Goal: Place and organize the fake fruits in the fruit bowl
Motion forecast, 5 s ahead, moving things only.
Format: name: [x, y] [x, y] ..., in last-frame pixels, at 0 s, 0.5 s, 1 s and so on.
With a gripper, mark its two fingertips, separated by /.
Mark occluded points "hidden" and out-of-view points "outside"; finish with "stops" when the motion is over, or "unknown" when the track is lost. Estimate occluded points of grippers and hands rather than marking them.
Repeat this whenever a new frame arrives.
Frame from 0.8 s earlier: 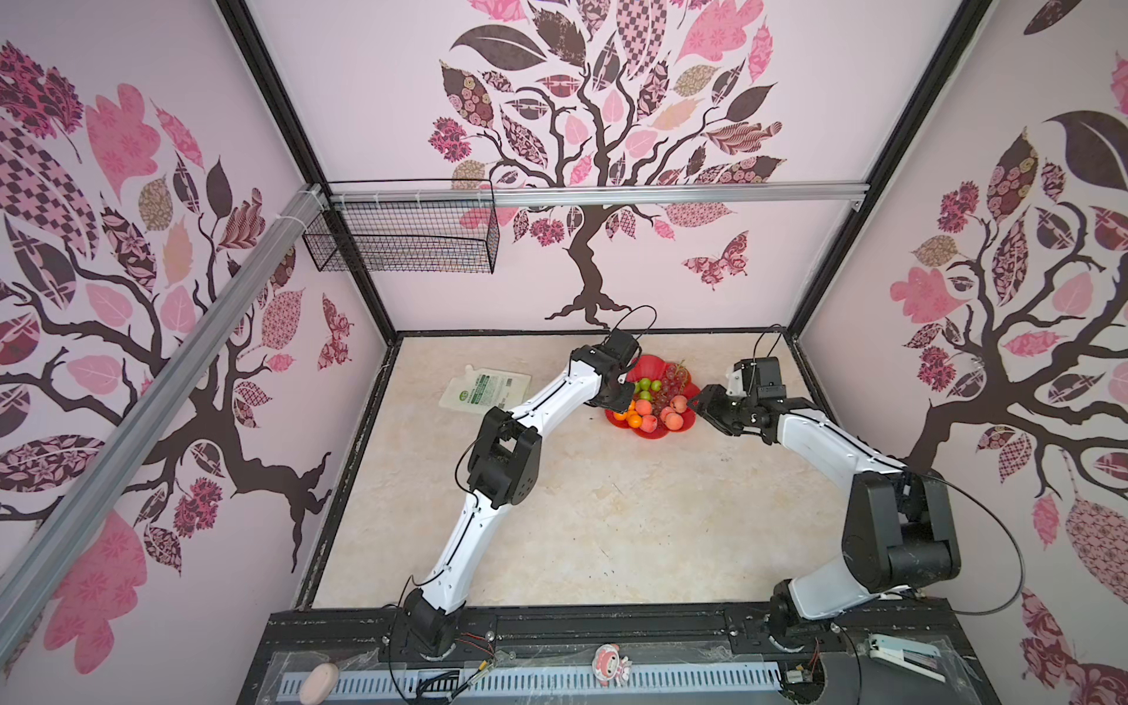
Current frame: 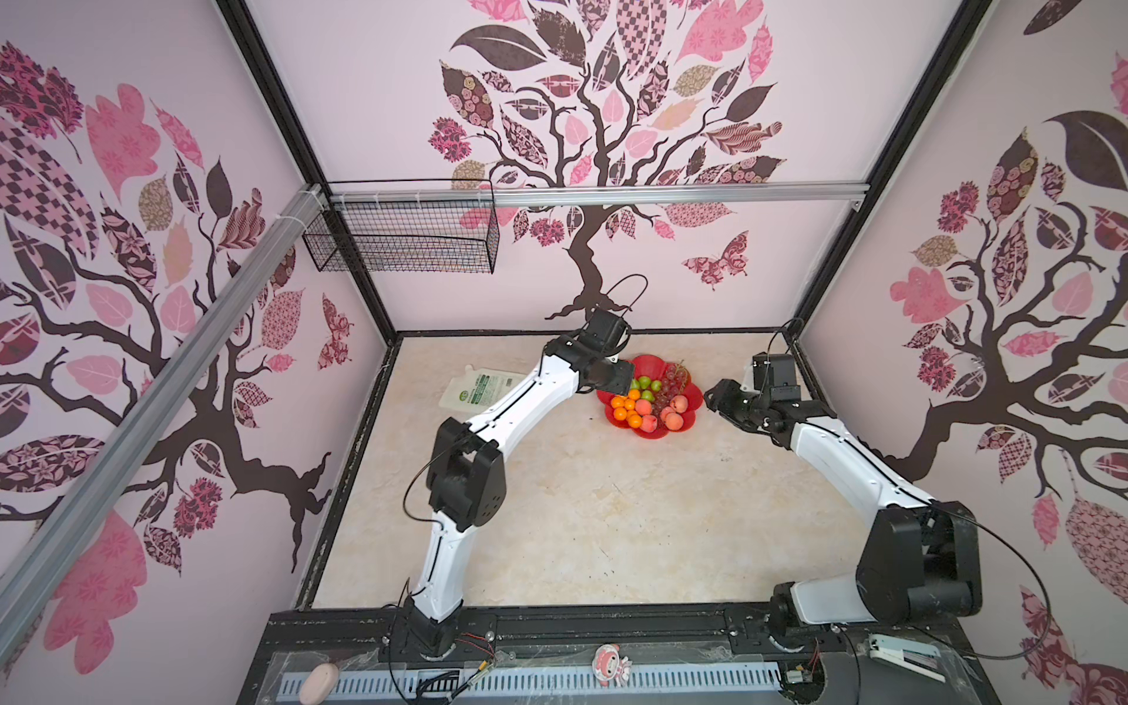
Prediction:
red bowl of fake fruit: [650, 397] [650, 397] [650, 397] [650, 397] [650, 397] [627, 401] [595, 411] [583, 414] stops
robot's left gripper: [598, 374]/[625, 380] [557, 394]/[589, 392] [530, 406]/[561, 399] [529, 404]/[559, 395] [529, 401]/[558, 392] [527, 402]/[557, 393] [524, 407]/[554, 397] [496, 403]/[537, 391] [439, 419]/[485, 410] [430, 424]/[473, 419] [426, 431]/[468, 424]
robot's right gripper: [704, 395]/[721, 407] [707, 386]/[725, 396] [721, 366]/[735, 374] [708, 372]/[720, 378] [693, 383]/[704, 388] [671, 384]/[684, 388] [637, 400]/[650, 403] [647, 410]/[666, 414] [717, 402]/[756, 418] [719, 413]/[759, 419] [723, 422]/[764, 427]

